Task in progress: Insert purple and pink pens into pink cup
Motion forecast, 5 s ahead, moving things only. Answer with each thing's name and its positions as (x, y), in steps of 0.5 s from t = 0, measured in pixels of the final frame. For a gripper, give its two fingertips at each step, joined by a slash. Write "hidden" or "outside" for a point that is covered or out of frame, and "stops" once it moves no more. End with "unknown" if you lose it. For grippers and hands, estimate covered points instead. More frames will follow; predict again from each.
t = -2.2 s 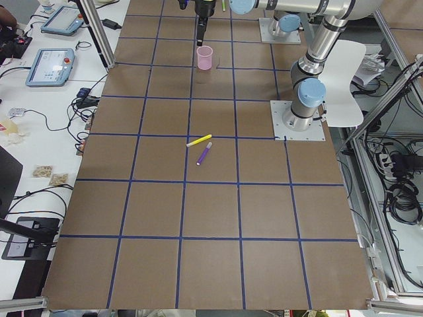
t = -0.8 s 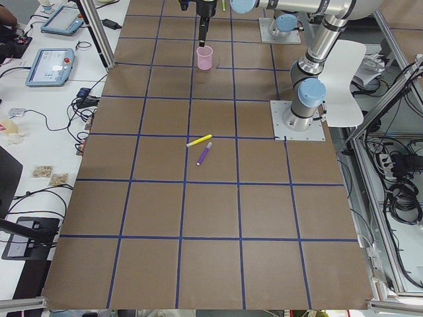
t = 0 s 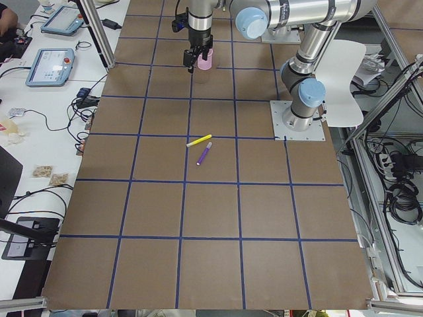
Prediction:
pink pen: hidden hidden (209, 1) (209, 1) (209, 1) hidden hidden hidden hidden (191, 36) (191, 40)
right gripper: (191, 73)/(205, 60) (194, 100)/(213, 94) (197, 127)/(220, 126) (196, 135)/(216, 137) (196, 144)/(212, 147) (195, 151)/(210, 156) (196, 155)/(208, 159) (197, 157)/(207, 160) (198, 157)/(206, 159) (199, 157)/(204, 159) (199, 149)/(204, 151)
left gripper: outside outside outside outside (204, 1)/(205, 0) outside outside outside outside (187, 32)/(186, 30) (187, 36)/(186, 34)

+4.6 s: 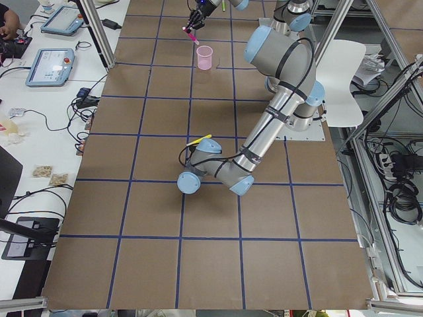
purple pen: hidden hidden hidden hidden (202, 76) (201, 64) (199, 53) (198, 42) (202, 46) (206, 50) (208, 53)
pink pen: (191, 36) (191, 42) (197, 47) (200, 52) (202, 55) stops
right gripper: (200, 157)/(204, 159) (199, 147)/(204, 149) (199, 122)/(204, 123) (200, 98)/(204, 99) (200, 77)/(204, 76) (199, 66)/(202, 64) (198, 54)/(200, 52) (197, 43)/(198, 40) (202, 45)/(203, 43) (207, 48)/(208, 46) (206, 47)/(209, 44)
left gripper: (187, 32)/(186, 30) (187, 38)/(186, 35) (194, 44)/(193, 41) (191, 34)/(191, 30) (186, 20)/(186, 15) outside outside outside outside outside outside

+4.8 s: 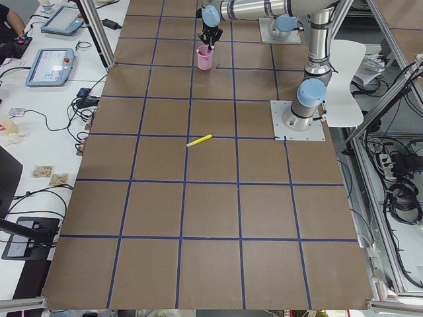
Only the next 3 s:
right gripper: (210, 49)/(211, 47) (202, 44)/(208, 41) (194, 39)/(205, 34) (189, 37)/(203, 30) (194, 42)/(203, 34) (199, 47)/(203, 38) (202, 50)/(204, 41)

